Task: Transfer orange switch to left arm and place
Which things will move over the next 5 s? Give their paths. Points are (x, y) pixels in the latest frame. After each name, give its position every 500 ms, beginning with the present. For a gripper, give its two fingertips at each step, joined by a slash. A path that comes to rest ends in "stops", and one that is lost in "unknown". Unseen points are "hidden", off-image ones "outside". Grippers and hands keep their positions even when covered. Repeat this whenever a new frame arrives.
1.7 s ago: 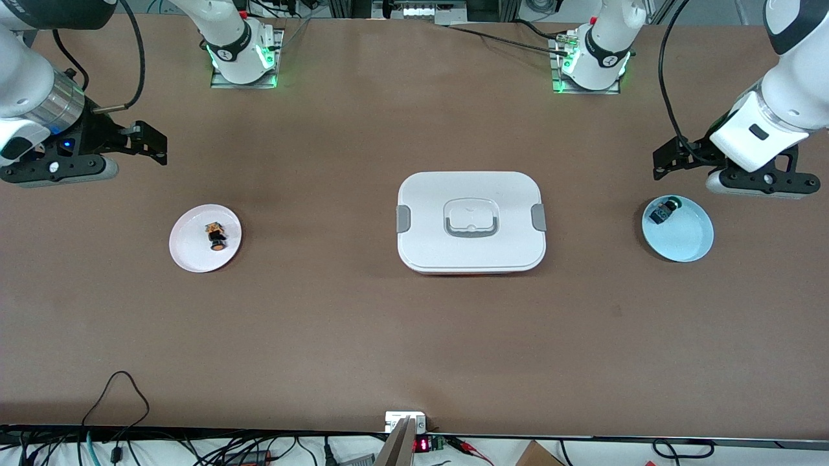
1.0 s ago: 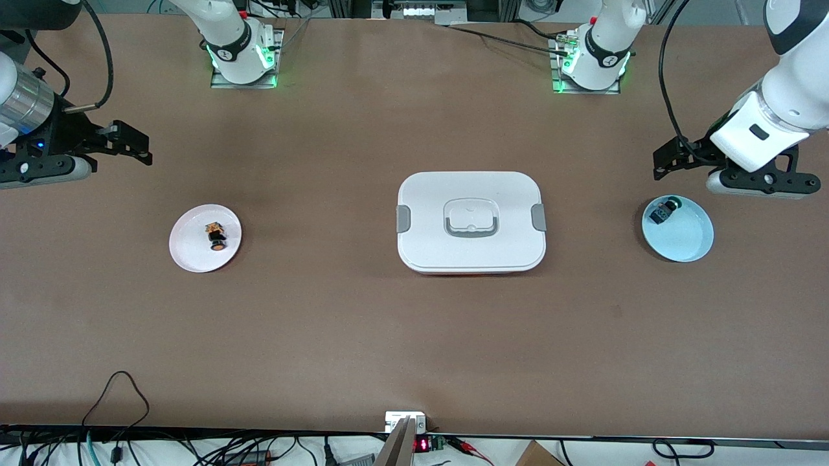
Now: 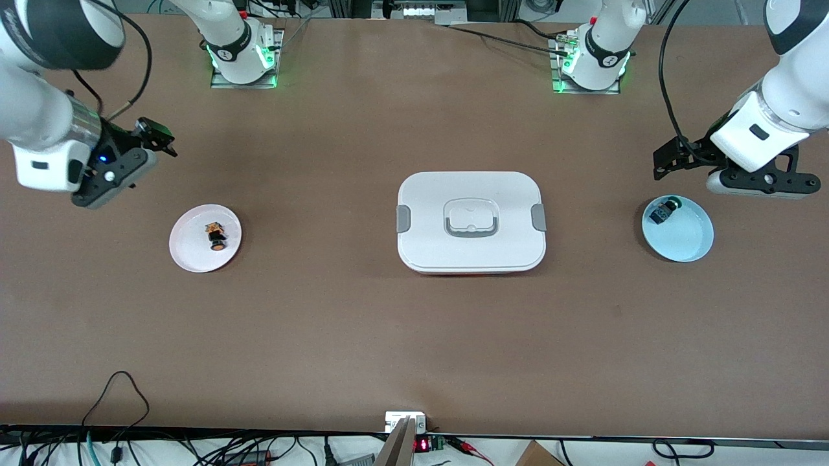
orange and black switch: (216, 236) (216, 236) (216, 236) (216, 236) (216, 236) (216, 236) (216, 236) (216, 235) (226, 228) (275, 209) (357, 180)
robot's right gripper: (132, 182)/(171, 153) (162, 214)/(180, 176) (195, 225)/(194, 189) (210, 241)/(202, 209) (219, 249)/(207, 219) (212, 250)/(202, 221) (215, 248)/(206, 219) (217, 245)/(210, 221) (223, 242)/(218, 220) (267, 225)/(263, 199) (367, 196)/(368, 164)

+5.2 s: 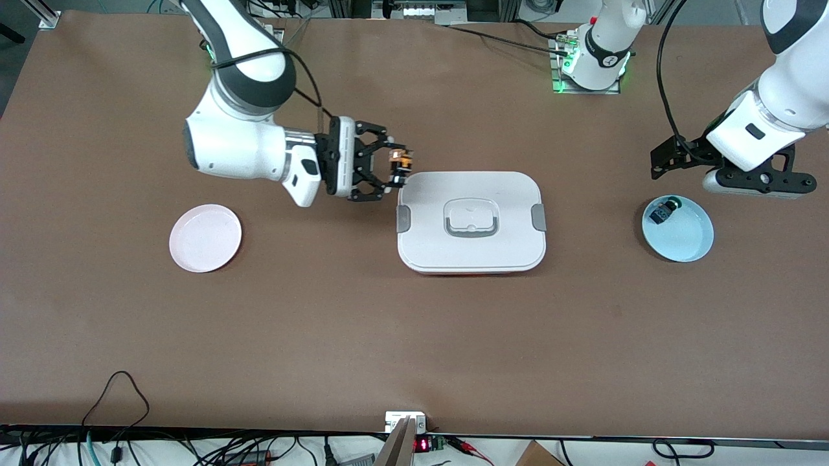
orange and black switch: (400, 164) (459, 153) (469, 150) (478, 148) (478, 147) (482, 146) (485, 145) (487, 145) (488, 145) (489, 145) (496, 145)
robot's left gripper: (654, 175)/(705, 179) (653, 173)/(704, 178) (613, 142)/(652, 150) (581, 134)/(600, 139) (547, 165)/(549, 157) (521, 172)/(515, 159) (506, 160)/(501, 148) (494, 147)/(489, 138) (484, 139)/(481, 135) (484, 140)/(482, 135) (489, 140)/(488, 138)
robot's right gripper: (400, 185)/(402, 151) (461, 170)/(467, 135) (476, 165)/(484, 129) (477, 165)/(485, 128) (477, 166)/(484, 129) (481, 163)/(488, 126) (483, 162)/(491, 125) (487, 160)/(495, 125) (487, 161)/(495, 126) (487, 162)/(495, 126) (473, 176)/(485, 128)

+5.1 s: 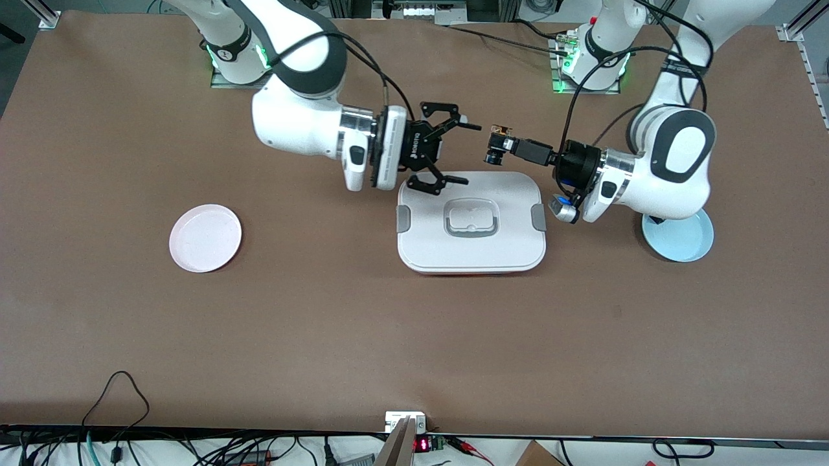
orange and black switch: (497, 145) (533, 156) (584, 173) hidden hidden (696, 236) stops
robot's left gripper: (491, 139)/(491, 138) (524, 149)/(533, 153) (573, 163)/(587, 173) (634, 192)/(647, 206) (682, 223)/(689, 239) (701, 229)/(704, 245) (696, 230)/(696, 245) (693, 228)/(693, 245) (697, 220)/(695, 253) (713, 200)/(720, 237) (692, 184)/(720, 216)
robot's right gripper: (467, 180)/(479, 131) (374, 218)/(387, 169) (255, 235)/(276, 195) (178, 196)/(222, 172) (113, 165)/(167, 151) (97, 168)/(152, 156) (96, 172)/(151, 160) (96, 172)/(151, 160) (97, 173)/(151, 162) (97, 174)/(151, 162) (91, 172)/(145, 163)

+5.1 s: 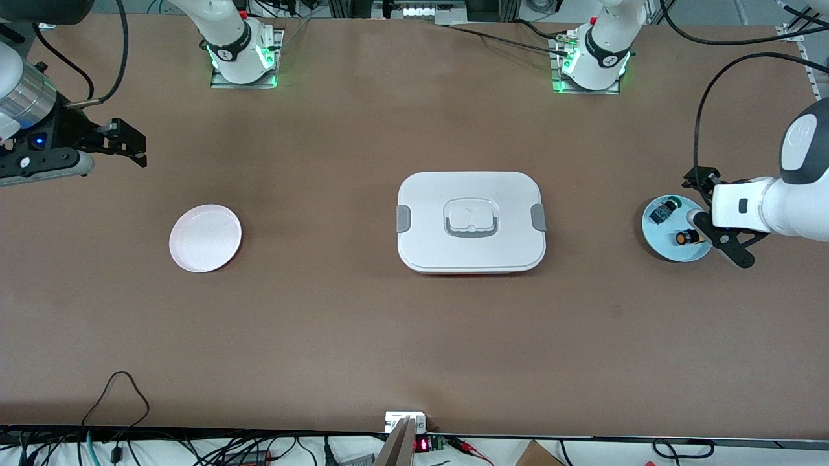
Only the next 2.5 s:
robot's left gripper: (687, 184)/(718, 213) (665, 181)/(708, 202) (672, 189)/(723, 199) (675, 172)/(724, 179) (673, 166)/(722, 170) (670, 162)/(719, 167)

